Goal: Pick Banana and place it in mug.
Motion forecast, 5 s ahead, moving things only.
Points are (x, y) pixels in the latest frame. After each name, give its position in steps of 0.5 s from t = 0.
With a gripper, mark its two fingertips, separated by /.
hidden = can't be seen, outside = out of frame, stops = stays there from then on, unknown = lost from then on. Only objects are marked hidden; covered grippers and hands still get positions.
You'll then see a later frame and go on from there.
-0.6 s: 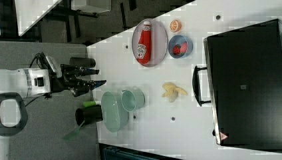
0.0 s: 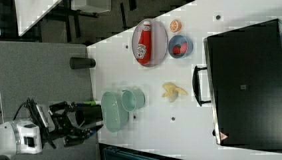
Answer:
yellow peeled banana toy: (173, 91) (173, 91) (173, 91) (172, 90) (169, 88) (167, 86) (144, 89) (121, 93) (120, 97) (120, 101) (120, 104)
robot gripper: (95, 104)/(103, 125) (124, 99)/(131, 116) (153, 95)/(160, 106) (169, 91)/(175, 100) (169, 90)/(174, 97) (169, 89)/(173, 94) (147, 95)/(151, 99) (125, 101)/(129, 104) (123, 103)/(127, 107) (121, 105)/(125, 110) (120, 107)/(124, 112)

